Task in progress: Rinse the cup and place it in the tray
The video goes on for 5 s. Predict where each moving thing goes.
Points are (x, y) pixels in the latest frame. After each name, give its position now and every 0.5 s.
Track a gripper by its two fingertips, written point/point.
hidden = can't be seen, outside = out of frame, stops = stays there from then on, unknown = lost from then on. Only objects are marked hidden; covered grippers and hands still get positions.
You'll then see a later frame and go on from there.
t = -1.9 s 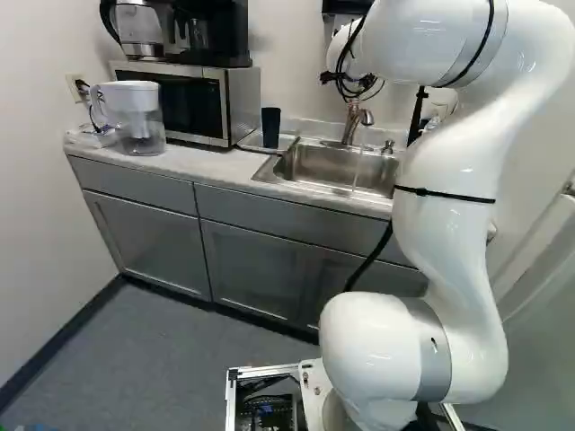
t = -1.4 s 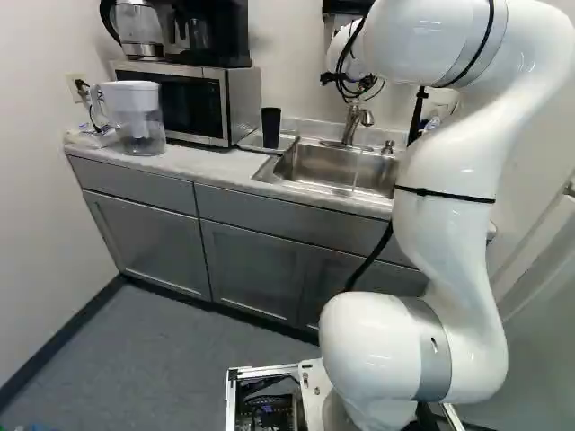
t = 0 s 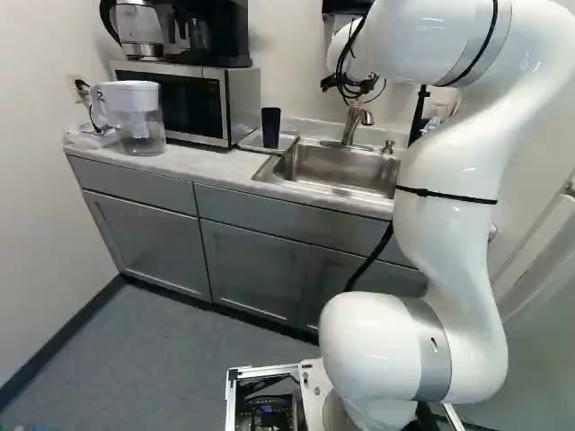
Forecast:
robot gripper: (332, 87)/(355, 106) (330, 88)/(355, 107) (327, 89)/(356, 108) (324, 91)/(357, 109) (327, 102)/(363, 115) (331, 114)/(372, 121) (333, 121)/(376, 124) stops

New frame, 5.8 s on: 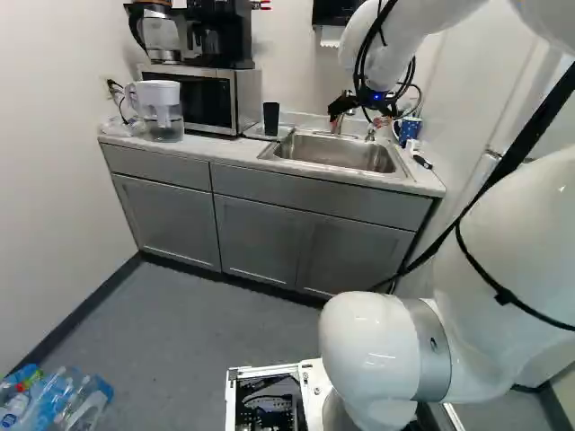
robot gripper: (333, 125)/(377, 127) (333, 125)/(377, 127) (333, 125)/(377, 127) (333, 125)/(377, 127) (333, 126)/(377, 128) (329, 129)/(373, 133) (323, 135)/(367, 142) (315, 149)/(358, 158) (306, 163)/(350, 174) (307, 189)/(346, 206) (307, 214)/(342, 236)

